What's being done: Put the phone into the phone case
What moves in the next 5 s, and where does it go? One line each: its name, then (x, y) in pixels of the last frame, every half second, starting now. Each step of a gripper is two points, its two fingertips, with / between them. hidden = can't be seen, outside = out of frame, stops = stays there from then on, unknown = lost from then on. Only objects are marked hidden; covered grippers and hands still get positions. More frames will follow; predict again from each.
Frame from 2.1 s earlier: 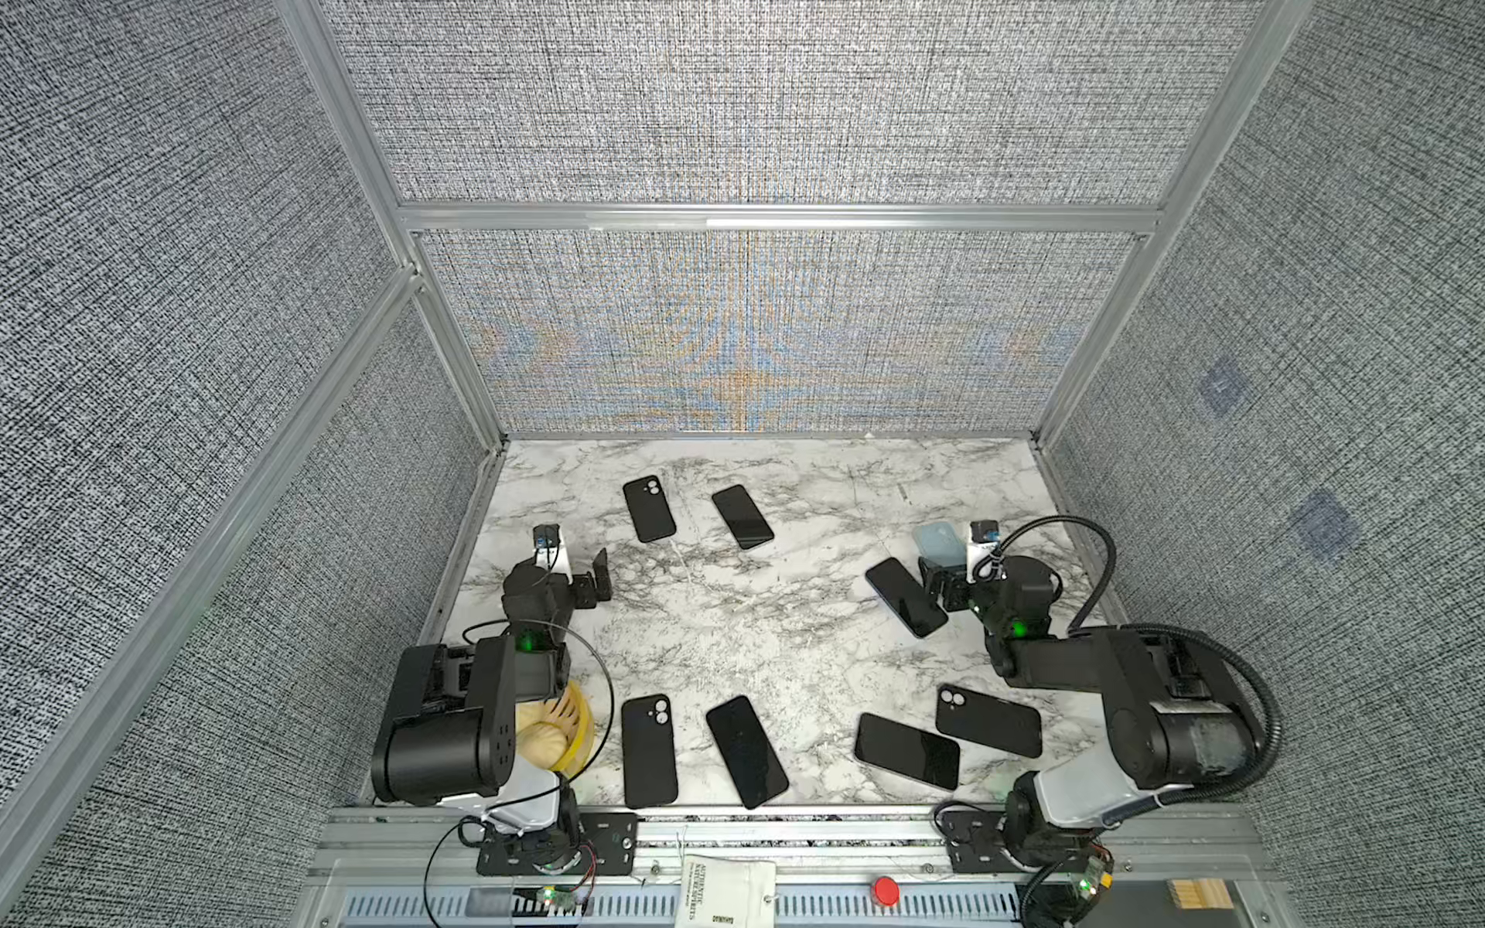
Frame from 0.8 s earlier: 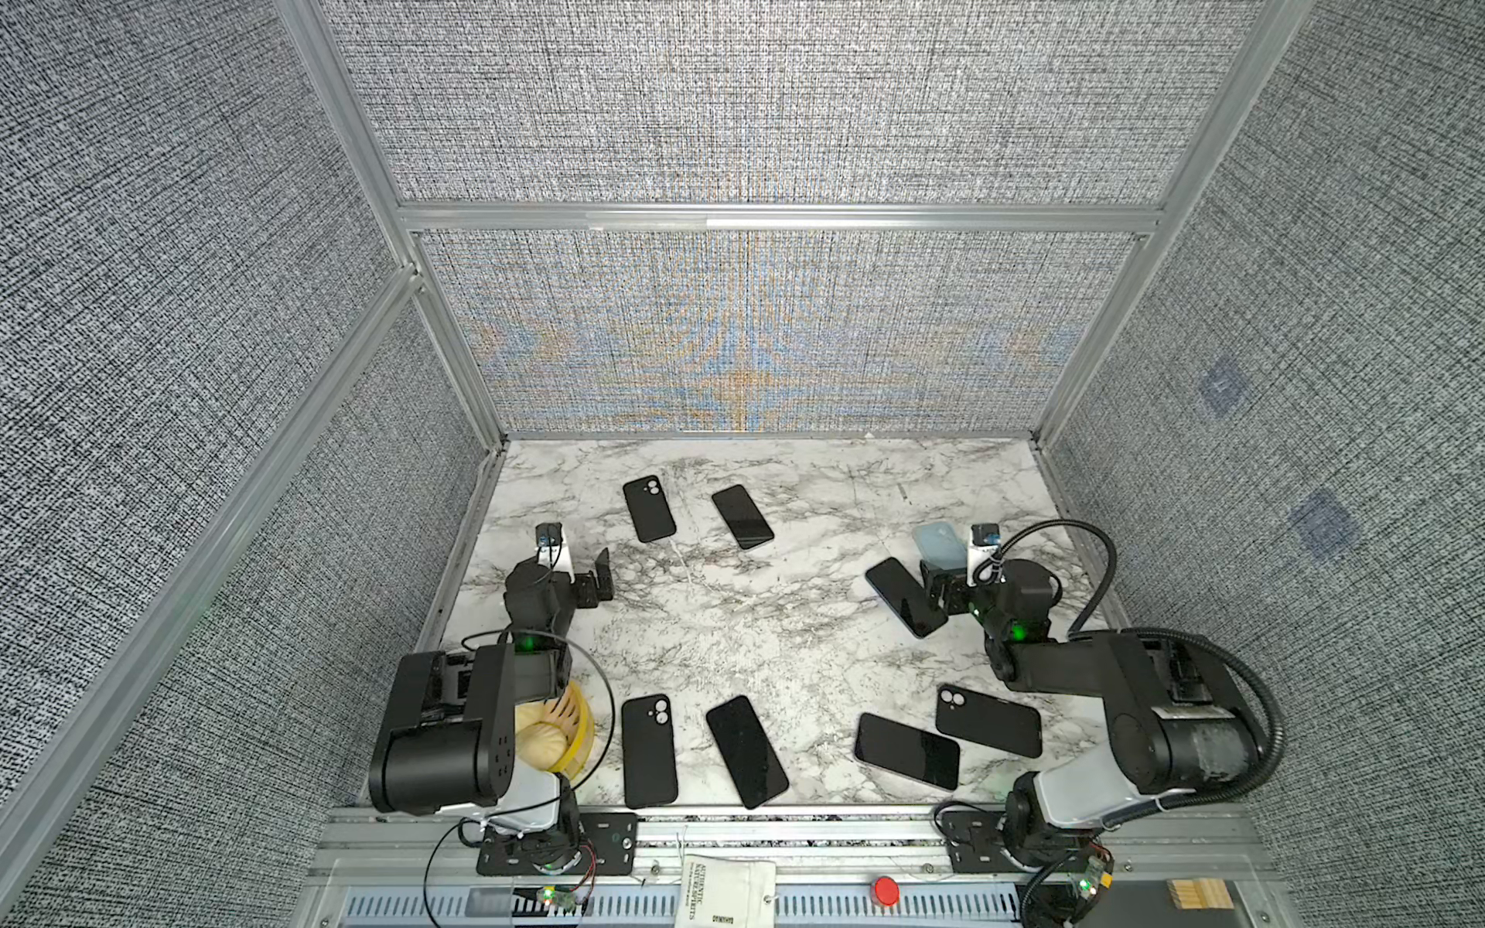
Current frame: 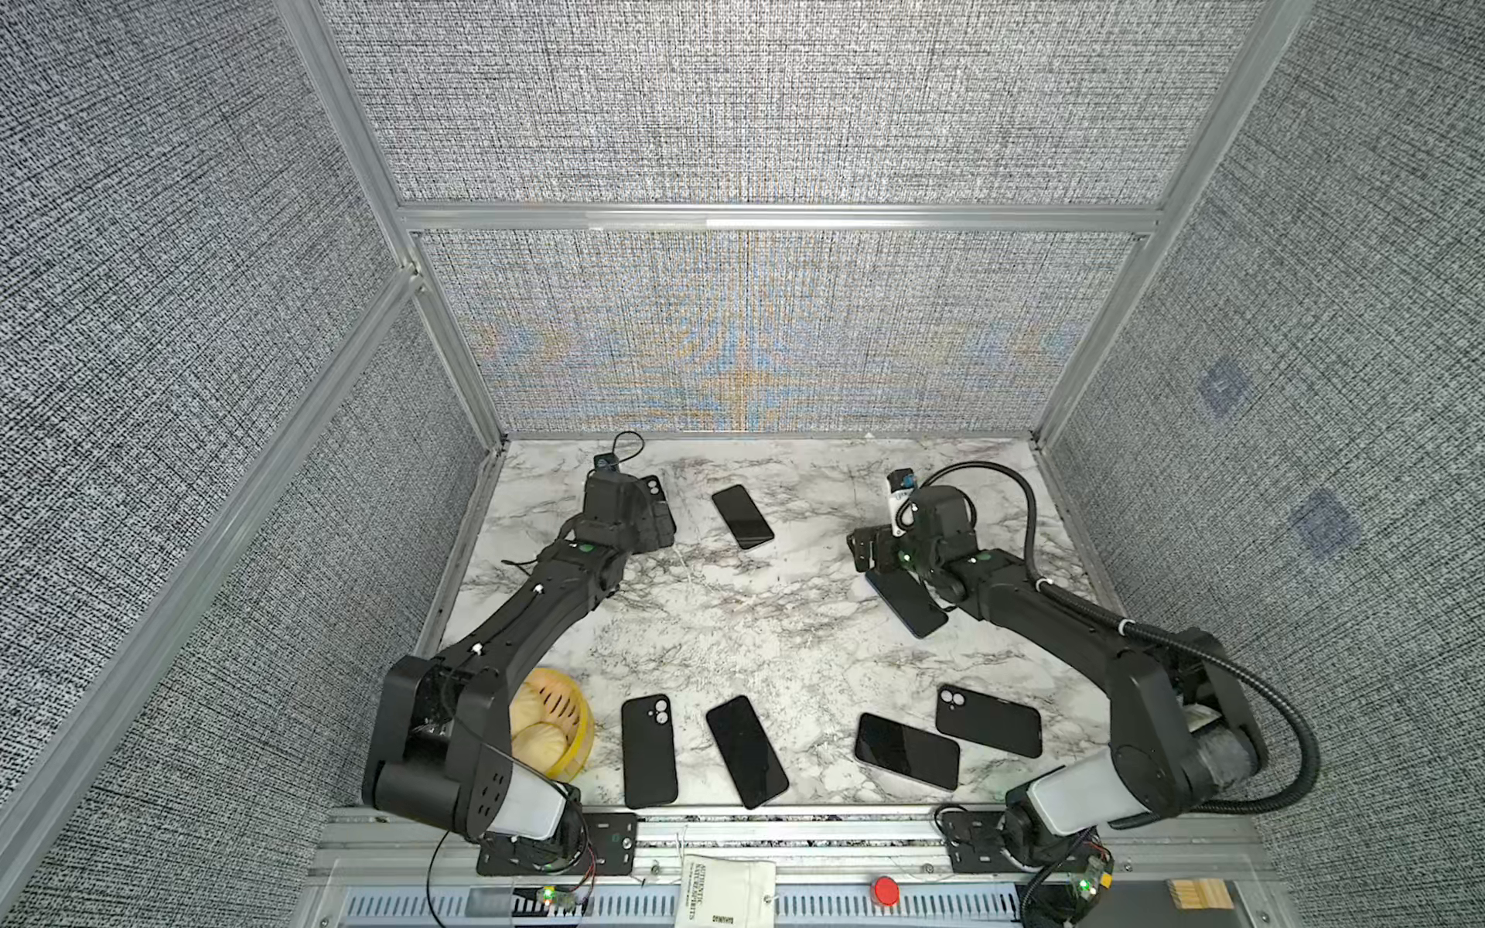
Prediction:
light blue phone case: (947, 559) (947, 559) (947, 559) (947, 559) (947, 559) (947, 559) (947, 559) (947, 558) (944, 552) (910, 561) (840, 600)
robot's left gripper: (602, 522)/(658, 512) (667, 546)/(712, 536) (688, 566)/(731, 554) (682, 564)/(725, 549) (686, 560)/(726, 542) (741, 568)/(780, 554) (752, 570)/(790, 557) (757, 576)/(794, 562) (758, 576)/(795, 561) (758, 574)/(794, 559) (748, 585)/(785, 571)
robot's right gripper: (851, 538)/(901, 530) (845, 572)/(893, 562) (802, 581)/(848, 565) (782, 583)/(828, 567) (781, 561)/(828, 544) (912, 585)/(966, 583) (962, 554)/(981, 557) (960, 561)/(975, 565) (963, 560)/(964, 560) (959, 544)/(959, 544) (860, 596)/(860, 596)

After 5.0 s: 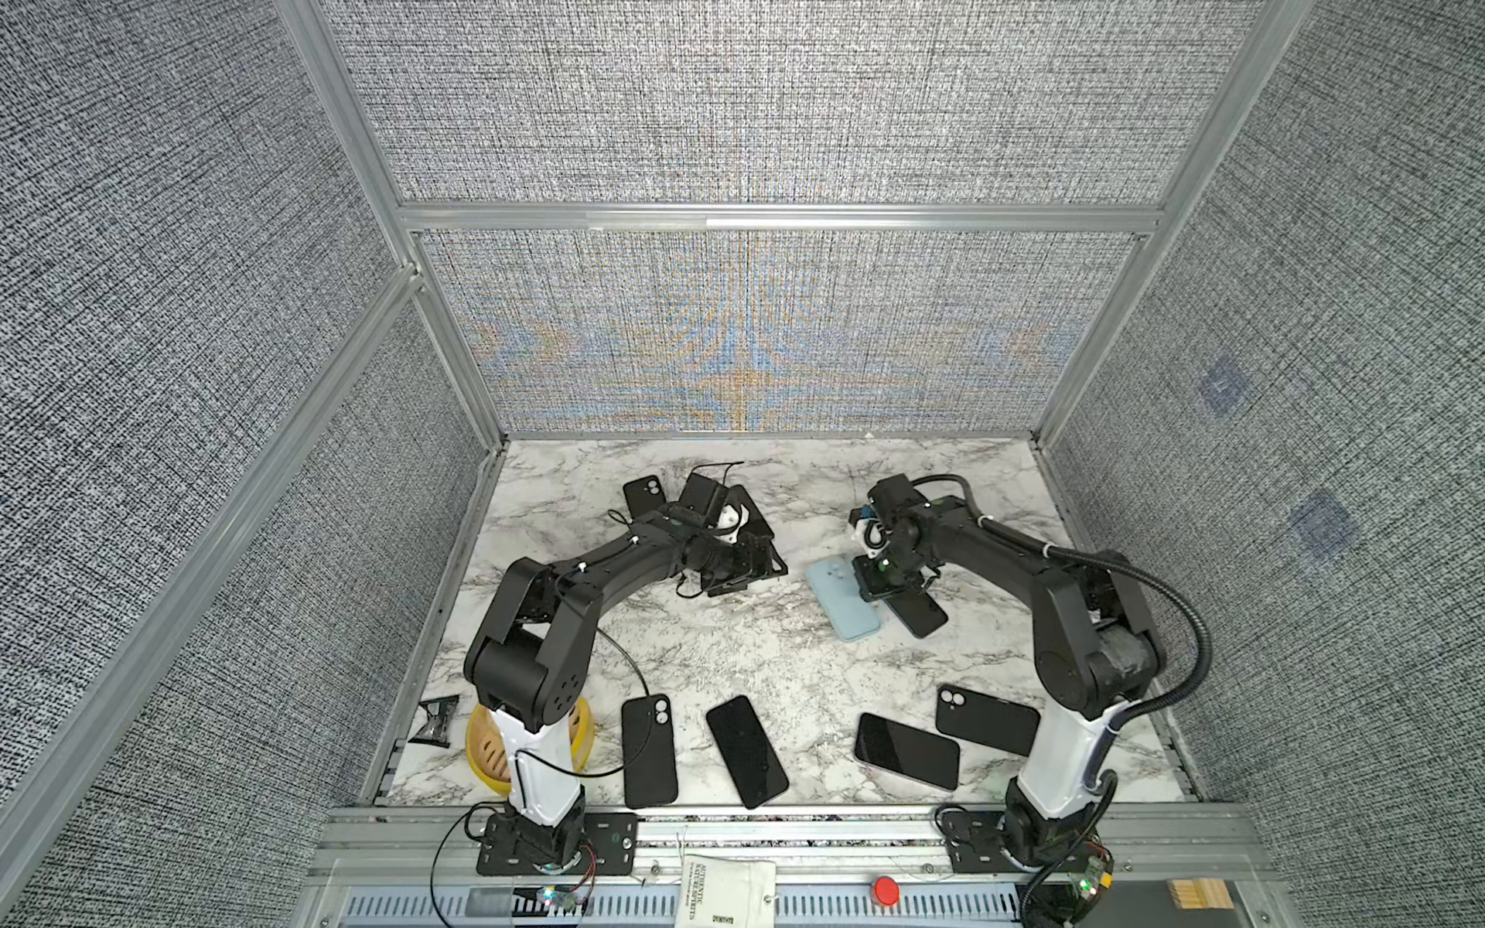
light blue phone case: (842, 599) (810, 619) stops
black smartphone: (905, 596) (905, 596) (905, 596) (905, 596) (905, 596) (905, 596) (905, 596) (900, 596) (884, 597) (864, 598) (850, 599)
robot's left gripper: (748, 584)/(785, 570) (745, 590)/(783, 577) (747, 585)/(784, 571) (750, 583)/(787, 570) (771, 586)/(807, 575) (778, 586)/(814, 575) (780, 589)/(815, 578) (781, 587)/(816, 576) (780, 588)/(815, 576) (796, 582)/(824, 569) (809, 574)/(827, 563)
robot's right gripper: (865, 594)/(865, 594) (830, 612)/(832, 611) (826, 611)/(836, 606) (837, 664)/(851, 655) (865, 616)/(891, 608) (891, 606)/(935, 596) (892, 612)/(936, 603) (888, 611)/(923, 603) (877, 613)/(913, 605) (857, 614)/(891, 604) (837, 617)/(870, 605)

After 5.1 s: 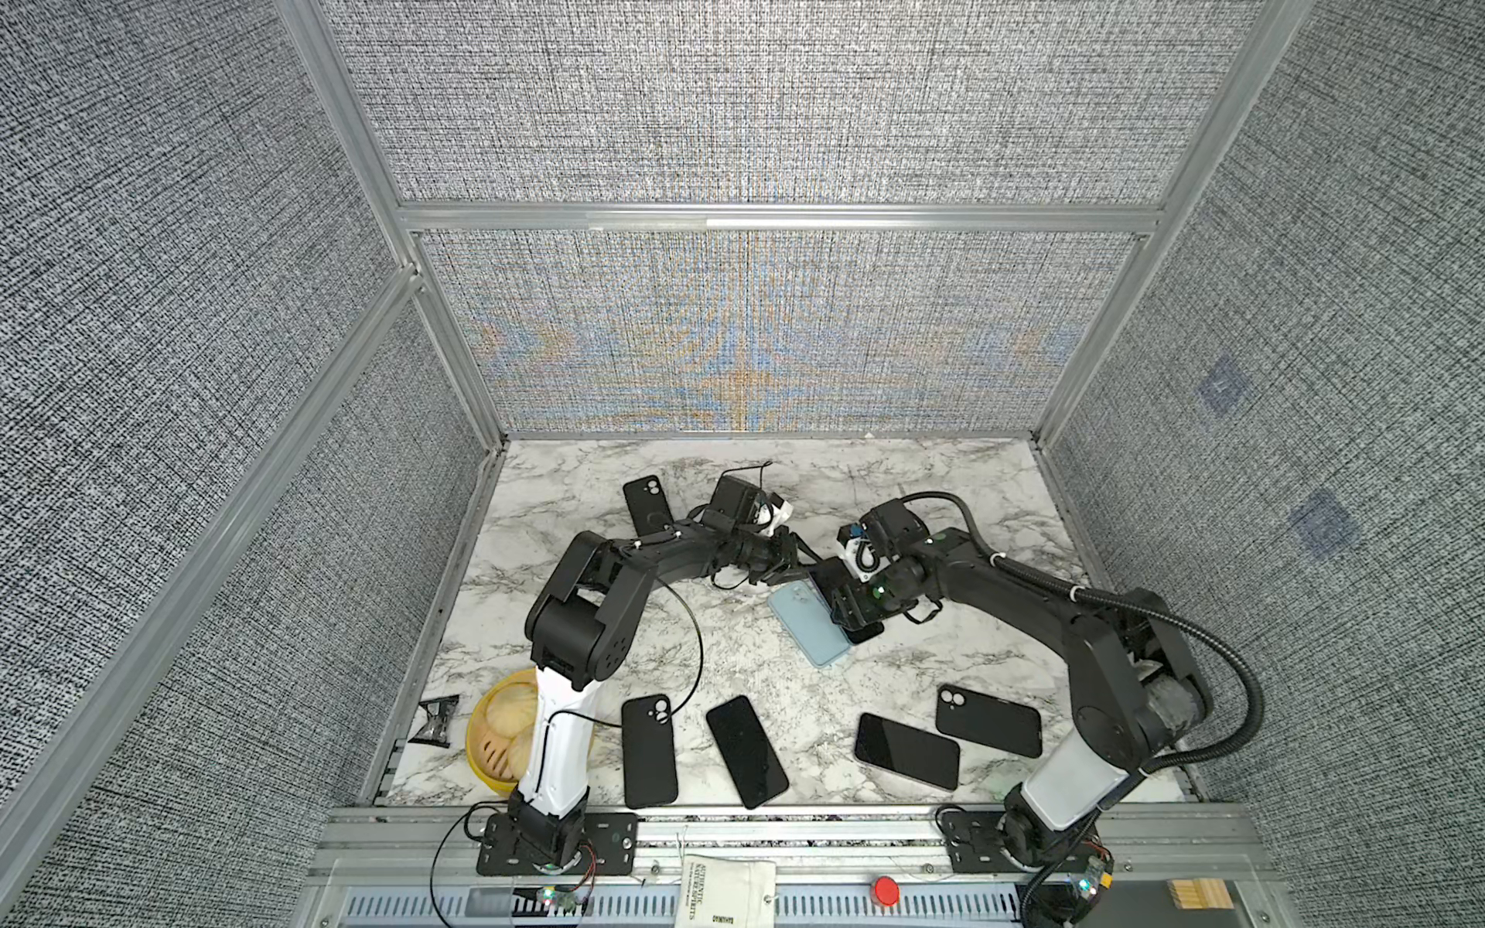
black smartphone: (847, 599) (840, 599) (833, 596) (828, 592) (834, 574) (840, 558) (841, 552) (840, 547) stops
robot's left gripper: (811, 572)/(824, 564) (813, 573)/(817, 571) (811, 569)/(813, 567) (807, 567)/(809, 565) (806, 549)/(807, 547) (810, 538)/(811, 535) (810, 535)/(810, 532) stops
robot's right gripper: (836, 618)/(868, 606) (827, 616)/(859, 604) (823, 615)/(857, 600) (829, 607)/(868, 590) (862, 594)/(895, 604) (864, 580)/(879, 598) (868, 565)/(874, 582) (869, 555)/(870, 562) stops

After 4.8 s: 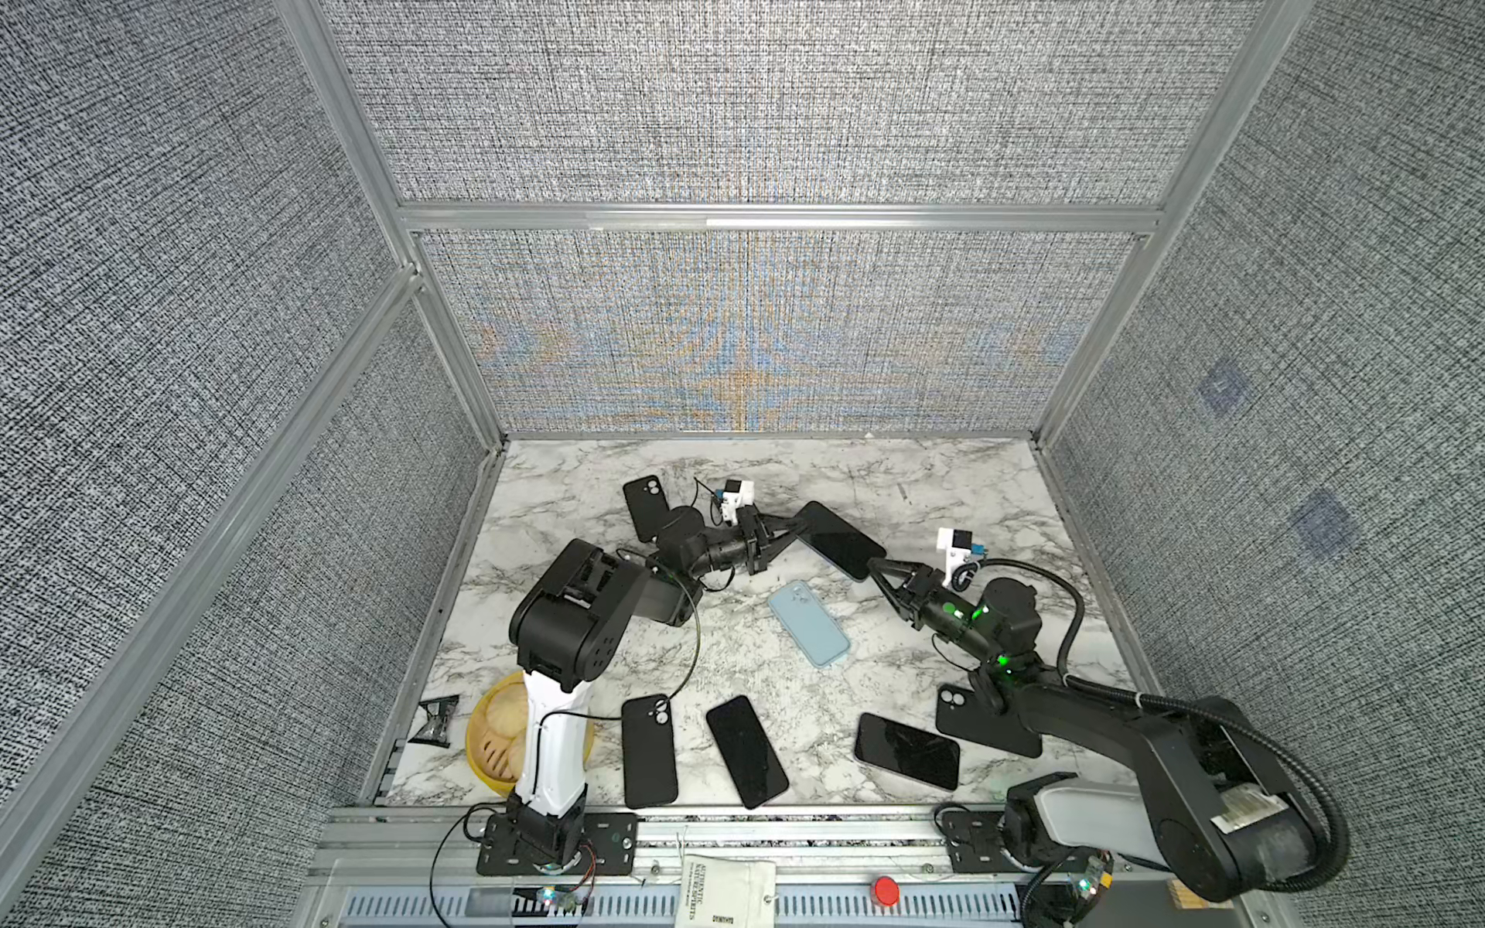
light blue phone case: (807, 624) (807, 624) (807, 624) (807, 624) (807, 624) (808, 624) (810, 624) (810, 617) (793, 613) stops
black smartphone: (840, 541) (840, 539) (855, 542) (869, 563) (873, 579) (875, 583) (879, 584) (876, 585) (856, 590) (836, 591) (826, 598)
robot's left gripper: (805, 526)/(805, 524) (805, 525)/(805, 523) (798, 541)/(802, 525) (786, 554)/(811, 549) (768, 586)/(795, 593) (777, 578)/(796, 586) (781, 586)/(788, 589) (773, 591)/(774, 592) (749, 603)/(750, 603) (736, 603)/(738, 602) (734, 602)/(745, 599)
robot's right gripper: (869, 560)/(870, 567) (870, 561)/(870, 564) (885, 560)/(886, 562) (907, 574)/(908, 575) (909, 591)/(910, 592) (911, 590)/(912, 591) (914, 594)/(916, 595) (913, 595)/(914, 596) (898, 596)/(899, 597) (872, 595)/(873, 596) (867, 599)/(868, 600)

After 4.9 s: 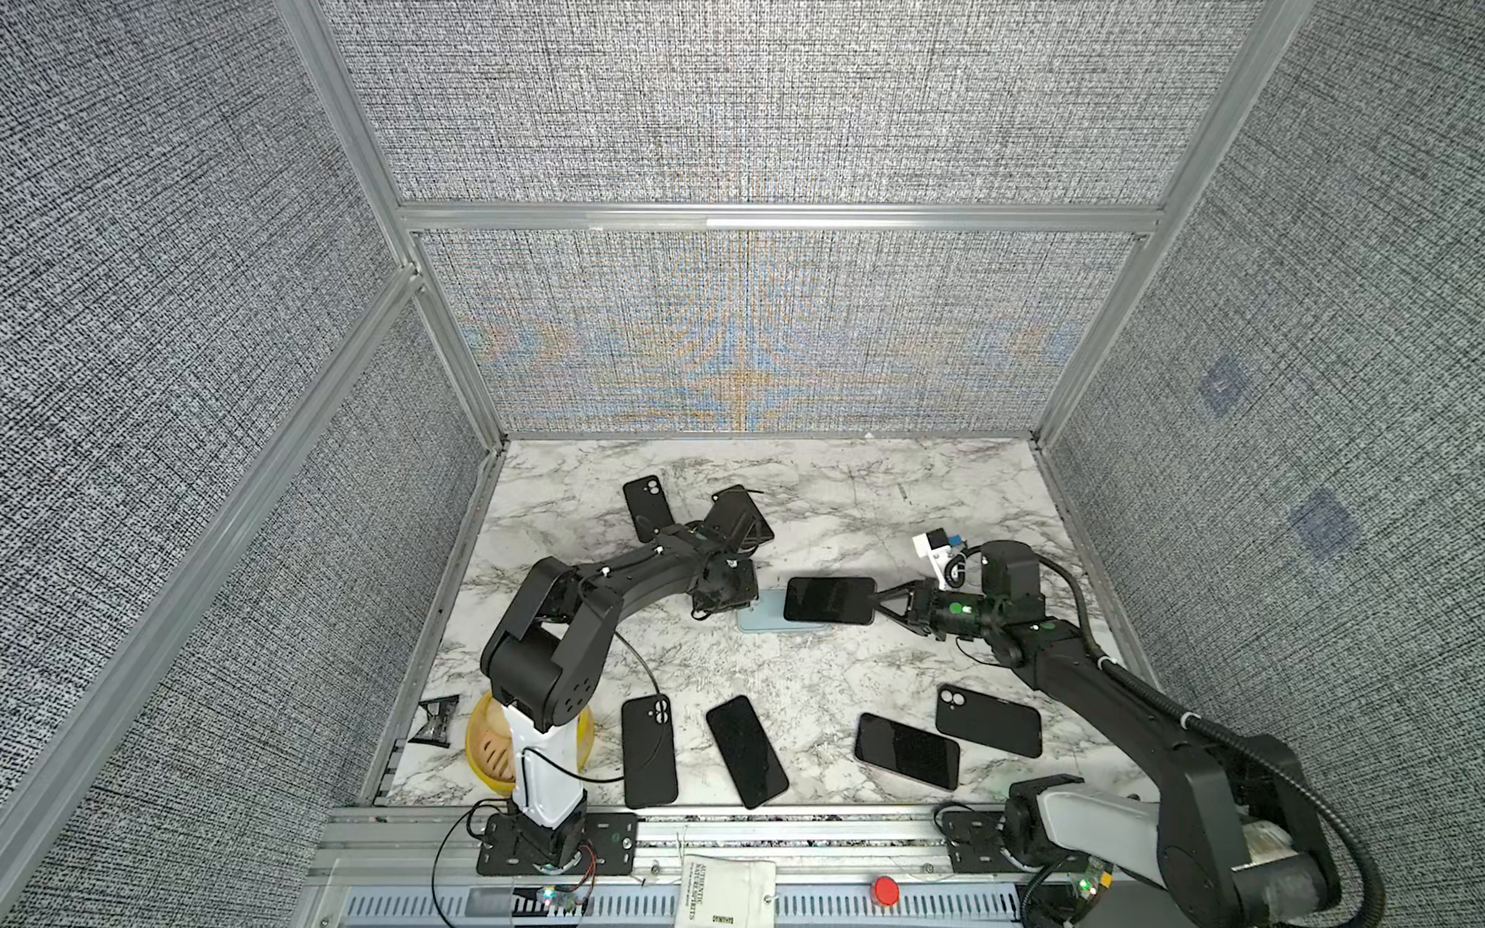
black smartphone: (828, 599) (819, 596) (803, 593) (791, 597) (786, 602) stops
robot's right gripper: (868, 600)/(869, 601) (858, 595)/(859, 596) (836, 587)/(837, 588) (824, 589)/(825, 591) (820, 593)/(821, 594) (818, 591)/(819, 592) (814, 598)/(815, 599) (812, 605)/(819, 609) (812, 609)/(823, 614) (814, 607)/(827, 610) (820, 627)/(834, 629)

